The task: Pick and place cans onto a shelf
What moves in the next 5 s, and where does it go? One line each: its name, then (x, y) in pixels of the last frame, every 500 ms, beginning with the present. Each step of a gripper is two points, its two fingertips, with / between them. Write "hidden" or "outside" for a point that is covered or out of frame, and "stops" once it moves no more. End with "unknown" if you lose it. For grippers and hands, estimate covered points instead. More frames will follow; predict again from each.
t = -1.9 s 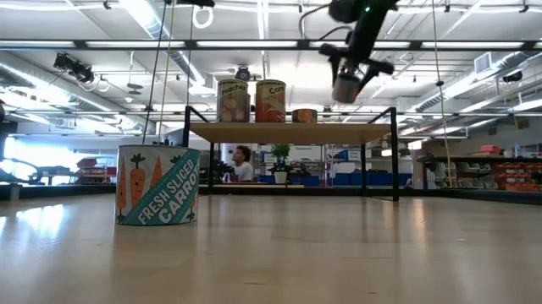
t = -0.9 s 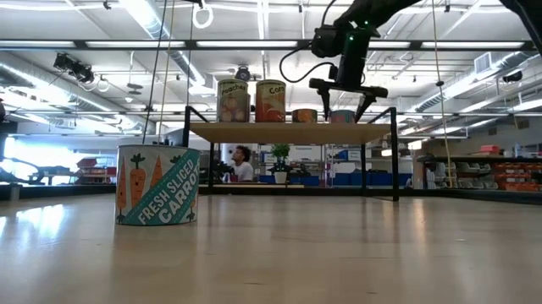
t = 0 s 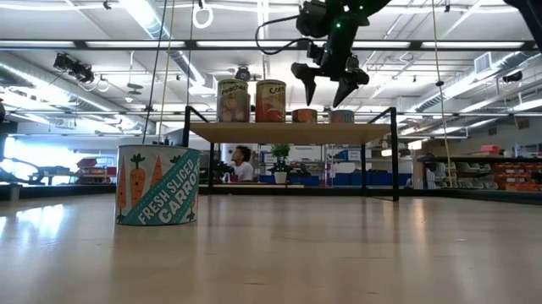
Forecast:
robot's right gripper: (308, 106)/(334, 108) (308, 98)/(333, 104) (300, 92)/(315, 97) (300, 106)/(301, 106) (305, 116)/(305, 117) (307, 117)/(307, 117) (306, 103)/(306, 103) (339, 104)/(339, 104) (343, 116)/(343, 117) (342, 117)/(342, 117) (343, 107)/(343, 107)

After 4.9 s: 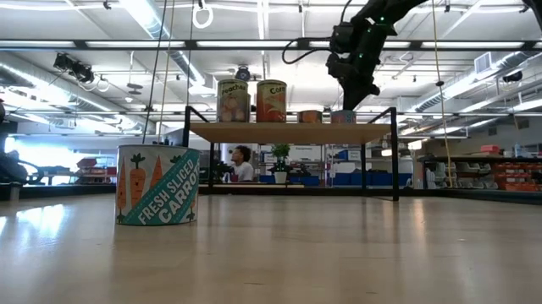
sliced carrots can: (157, 185) (157, 185) (157, 185) (157, 185) (157, 185) (182, 185) (232, 186) (232, 186) (233, 186) (245, 173) (277, 142)
robot's left gripper: outside outside outside outside (130, 82)/(88, 44) (152, 189)/(112, 196) (265, 180)/(271, 183) (246, 86)/(248, 58) (138, 63)/(137, 42) (124, 65)/(125, 50) (130, 63)/(135, 51)
robot's right gripper: (344, 114)/(344, 114) (317, 38)/(318, 38) outside (250, 65)/(246, 81) (308, 24)/(308, 64) outside/(336, 28) (376, 4)/(355, 52) (313, 16)/(299, 61) (223, 110)/(228, 128) (220, 163)/(223, 172) (246, 91)/(245, 109)

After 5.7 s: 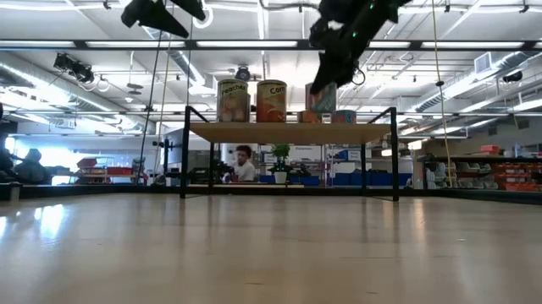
sliced carrots can: (321, 98) (316, 107) (312, 114) stops
robot's left gripper: (189, 35)/(204, 18) (190, 37)/(205, 20) (189, 37)/(205, 21) (190, 35)/(206, 19) (198, 14)/outside outside outside outside outside outside outside
robot's right gripper: (311, 90)/(315, 97) (301, 105)/(309, 111) (302, 106)/(310, 109) (305, 85)/(314, 90) (312, 5)/(318, 33) outside outside outside outside outside (374, 73)/(367, 78)

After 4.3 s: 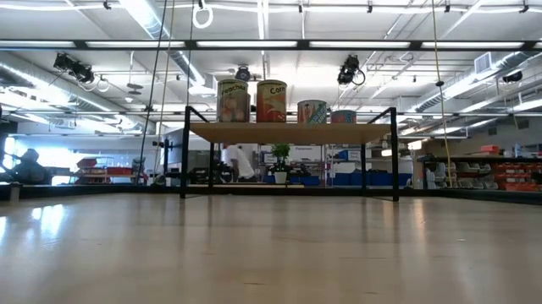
green peas can: hidden (401, 64) (360, 93) (357, 101) (354, 108) (347, 101) (348, 106) (349, 112) stops
robot's right gripper: outside (415, 62)/(398, 75) (358, 90)/(357, 94) (351, 106)/(353, 111) (347, 108)/(351, 113) (340, 103)/(343, 106) (343, 90)/(346, 94) (341, 106)/(345, 108) (346, 108)/(350, 108) (346, 80)/(351, 85) (338, 4)/(343, 21)

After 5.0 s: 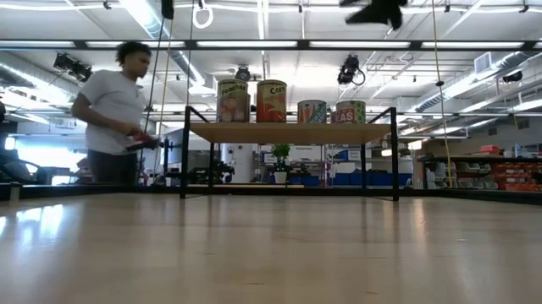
robot's left gripper: outside outside outside outside outside outside outside outside (188, 37)/(188, 36) (152, 58)/(152, 58) (150, 76)/(150, 76)
robot's right gripper: (338, 4)/(343, 21) (350, 87)/(350, 88) (350, 107)/(350, 107) (352, 105)/(352, 105) (348, 100)/(348, 100) (347, 8)/(347, 8) outside outside outside outside outside

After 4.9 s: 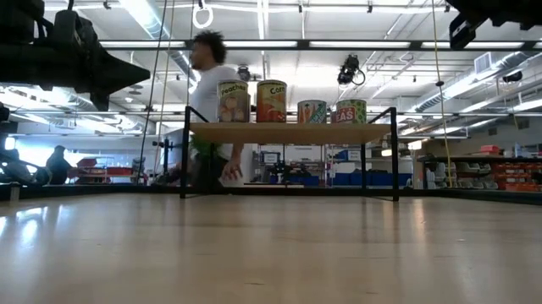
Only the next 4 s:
robot's right gripper: outside (433, 33)/(432, 34) (427, 58)/(427, 59) stops

